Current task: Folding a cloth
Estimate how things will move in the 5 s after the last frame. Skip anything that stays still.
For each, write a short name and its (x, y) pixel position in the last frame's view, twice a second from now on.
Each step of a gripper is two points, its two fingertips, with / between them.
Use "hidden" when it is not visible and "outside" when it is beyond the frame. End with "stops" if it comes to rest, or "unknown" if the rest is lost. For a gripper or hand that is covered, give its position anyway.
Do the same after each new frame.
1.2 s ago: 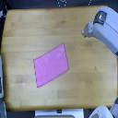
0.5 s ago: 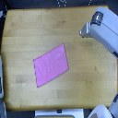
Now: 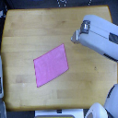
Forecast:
pink cloth: (51, 65) (51, 65) (51, 65) (51, 65) (51, 65) (51, 65) (51, 65) (52, 64) (53, 64) (53, 64) (51, 64)
grey robot gripper: (74, 43)/(85, 44) (65, 48)/(76, 48) (63, 51)/(74, 51) (61, 53)/(71, 53) (61, 55)/(71, 55) (62, 56)/(70, 56) (63, 56)/(68, 56) (64, 56)/(67, 56) (65, 56)/(67, 56) (63, 56)/(65, 56) (58, 57)/(60, 57)

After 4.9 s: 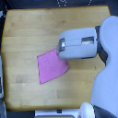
pink cloth: (52, 64) (49, 66) (47, 67) (46, 67) (45, 68) stops
grey robot gripper: (60, 56)/(62, 56) (48, 62)/(50, 61) (42, 65)/(44, 65) (37, 69)/(39, 68) (35, 69)/(39, 68) (34, 69)/(40, 67) (34, 65)/(42, 63) (36, 55)/(46, 54) (43, 41)/(54, 41) (54, 32)/(65, 33) (68, 24)/(80, 25)

